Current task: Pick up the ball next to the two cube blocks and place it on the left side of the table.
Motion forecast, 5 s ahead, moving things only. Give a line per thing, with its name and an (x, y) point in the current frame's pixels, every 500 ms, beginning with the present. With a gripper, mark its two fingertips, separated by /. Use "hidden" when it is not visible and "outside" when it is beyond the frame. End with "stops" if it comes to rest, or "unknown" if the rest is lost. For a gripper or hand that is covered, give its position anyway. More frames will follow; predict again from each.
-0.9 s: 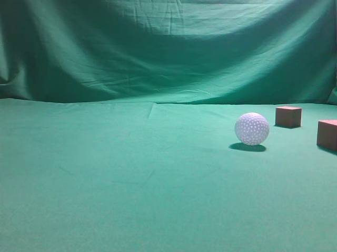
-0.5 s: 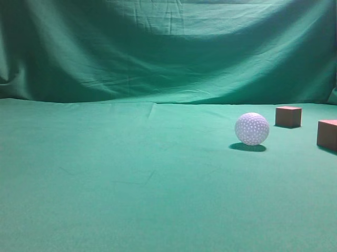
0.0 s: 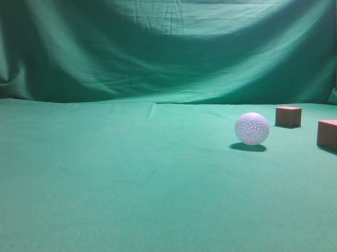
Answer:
white dimpled ball: (252, 129) (252, 129) (252, 129) (252, 129) (252, 129) (253, 127) (166, 121) (79, 114) (16, 110) (31, 111) (44, 113)
robot's right gripper: outside outside outside (285, 16)/(293, 18) (234, 106)/(266, 109) (235, 136)/(253, 136) (117, 28)/(135, 34) outside/(21, 90) outside/(21, 106) (13, 80)/(44, 82) outside

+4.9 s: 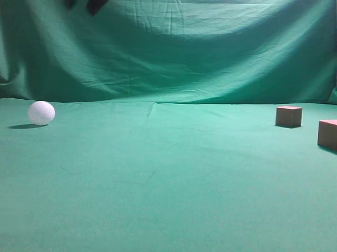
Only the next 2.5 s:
white dimpled ball: (42, 113) (52, 113) stops
robot's right gripper: (74, 1)/(89, 5) outside stops

